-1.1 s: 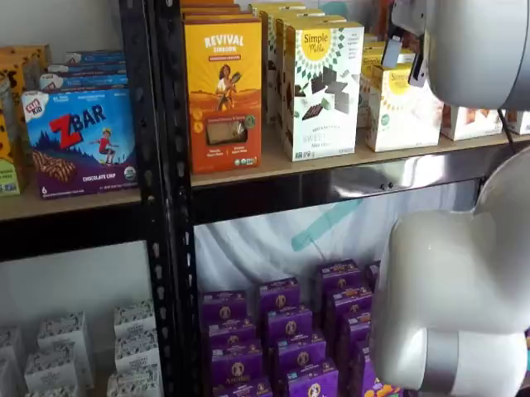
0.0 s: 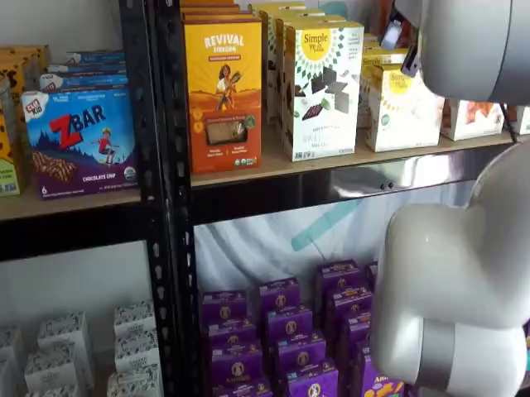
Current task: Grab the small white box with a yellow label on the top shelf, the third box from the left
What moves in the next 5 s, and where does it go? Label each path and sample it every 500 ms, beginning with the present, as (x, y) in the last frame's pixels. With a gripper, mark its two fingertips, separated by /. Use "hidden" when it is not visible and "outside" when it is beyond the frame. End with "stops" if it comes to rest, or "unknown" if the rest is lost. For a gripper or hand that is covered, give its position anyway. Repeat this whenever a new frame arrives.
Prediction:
small white box with yellow label: (404, 108) (404, 108) (404, 108) (404, 108) (404, 108) (404, 108) (405, 108) (407, 107) (410, 107) (417, 106) (431, 121)
robot gripper: (387, 47)/(407, 74) (383, 53)/(403, 81) (379, 65)/(401, 91) (385, 68)/(407, 94) (388, 69)/(409, 96) (391, 71)/(409, 97) (393, 75)/(406, 96) (396, 79)/(404, 94) (399, 78)/(406, 92) (405, 78)/(412, 92) (418, 90)/(427, 105)

